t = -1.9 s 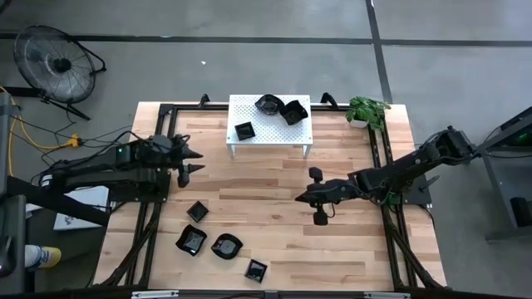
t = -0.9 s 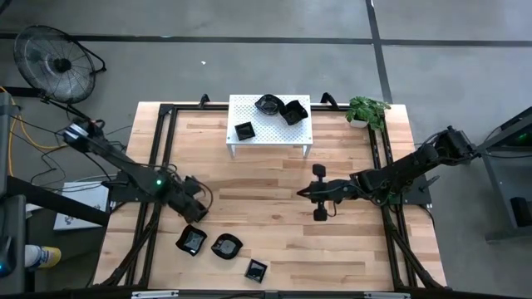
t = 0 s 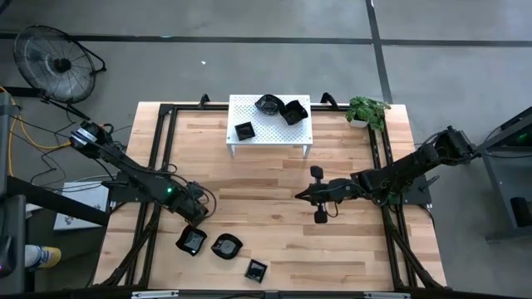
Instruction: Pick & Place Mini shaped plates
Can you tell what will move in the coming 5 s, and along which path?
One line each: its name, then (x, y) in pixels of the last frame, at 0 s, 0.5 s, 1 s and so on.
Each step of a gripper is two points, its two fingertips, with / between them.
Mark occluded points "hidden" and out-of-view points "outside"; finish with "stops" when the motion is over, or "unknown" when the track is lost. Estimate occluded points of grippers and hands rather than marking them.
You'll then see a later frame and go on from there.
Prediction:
small square black dish: (198, 211) (198, 211) (198, 211) (199, 210) (208, 197) (222, 176) (234, 157) (243, 138) (245, 125) stops
robot's left gripper: (190, 205)/(195, 211) (191, 204)/(195, 209) (192, 206)/(194, 209) (193, 208)/(193, 208) (199, 195)/(199, 195) (216, 171)/(216, 171) (227, 155)/(227, 155) (237, 134)/(237, 134) (238, 122)/(238, 122) (240, 128)/(240, 128) (238, 127)/(238, 127)

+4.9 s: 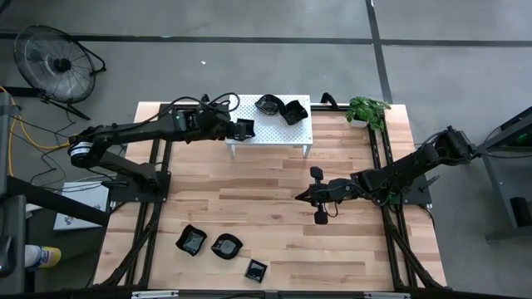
robot's left gripper: (238, 127)/(238, 127) (237, 127)/(237, 127) (235, 127)/(237, 127) (236, 125)/(238, 126) (238, 124)/(241, 125) (225, 125)/(228, 126) (225, 125)/(226, 127) (226, 123)/(227, 126) (229, 126)/(230, 128) (235, 125)/(236, 128) (234, 126)/(235, 128)

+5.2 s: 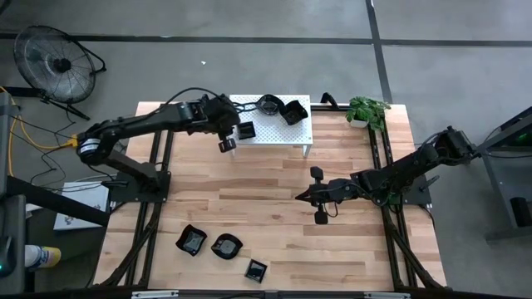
robot's left gripper: (232, 124)/(233, 126) (251, 140)/(251, 143) (254, 143)/(254, 146) (247, 132)/(247, 135) (245, 134)/(245, 137) (228, 159)/(228, 162) (223, 189)/(222, 192) (226, 211)/(226, 214) (230, 230)/(228, 237) (228, 231)/(226, 241) (227, 234)/(226, 240)
robot's right gripper: (295, 199)/(295, 198) (295, 198)/(295, 198) (295, 198)/(295, 198) (295, 198)/(295, 198) (295, 198)/(295, 198) (295, 198)/(295, 198) (297, 203)/(297, 202) (300, 210)/(300, 207) (302, 214)/(300, 207) stops

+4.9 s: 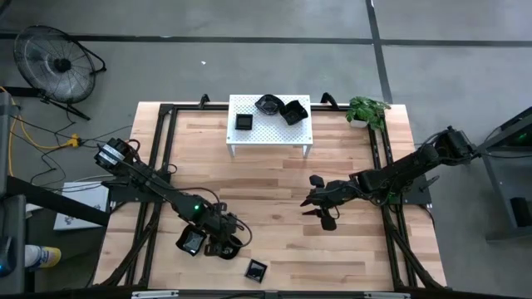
rounded black dish: (227, 247) (228, 247) (234, 240) (249, 220) (254, 201) (259, 183) (264, 169) stops
robot's left gripper: (227, 233)/(226, 240) (227, 236)/(227, 237) (230, 231)/(230, 231) (249, 208)/(249, 208) (254, 184)/(254, 184) (253, 169)/(253, 169) (255, 165)/(255, 165) (255, 165)/(255, 165) (256, 165)/(256, 165) (260, 163)/(260, 164) (265, 166)/(269, 173)
robot's right gripper: (302, 214)/(300, 207) (302, 214)/(300, 207) (302, 214)/(300, 206) (299, 211)/(298, 203) (290, 206)/(290, 198) (284, 185)/(287, 177) (278, 175)/(282, 167) (274, 173)/(276, 166) stops

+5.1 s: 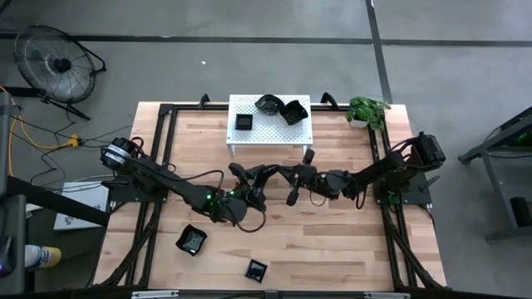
rounded black dish: (266, 171) (268, 154) (270, 137) (275, 115) (275, 96) (269, 87) (264, 87) (265, 93) (268, 97) stops
robot's left gripper: (264, 165)/(269, 173) (250, 168)/(254, 174) (233, 158)/(240, 167) (240, 135)/(246, 145) (230, 115)/(237, 124) (200, 97)/(209, 105) (178, 93)/(189, 100) stops
robot's right gripper: (275, 168)/(275, 168) (280, 152)/(280, 152) (277, 130)/(277, 130) (283, 112)/(283, 112) (284, 87)/(284, 87) (282, 86)/(282, 86) (272, 90)/(272, 90) (277, 100)/(277, 100) stops

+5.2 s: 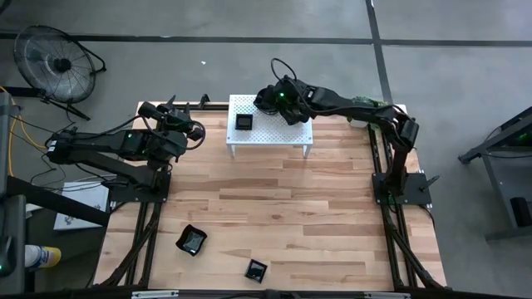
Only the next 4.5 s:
robot's left gripper: (175, 95)/(187, 101) (175, 95)/(187, 101) (175, 95)/(187, 102) (183, 99)/(194, 107) (193, 106)/(202, 115) (198, 111)/(206, 122) (201, 117)/(208, 128) stops
robot's right gripper: (277, 103)/(277, 103) (276, 103)/(278, 104) (273, 103)/(278, 105) (277, 109)/(282, 107) (298, 142)/(302, 136) (287, 206)/(289, 198) (264, 252)/(265, 245) (259, 263)/(260, 257) stops

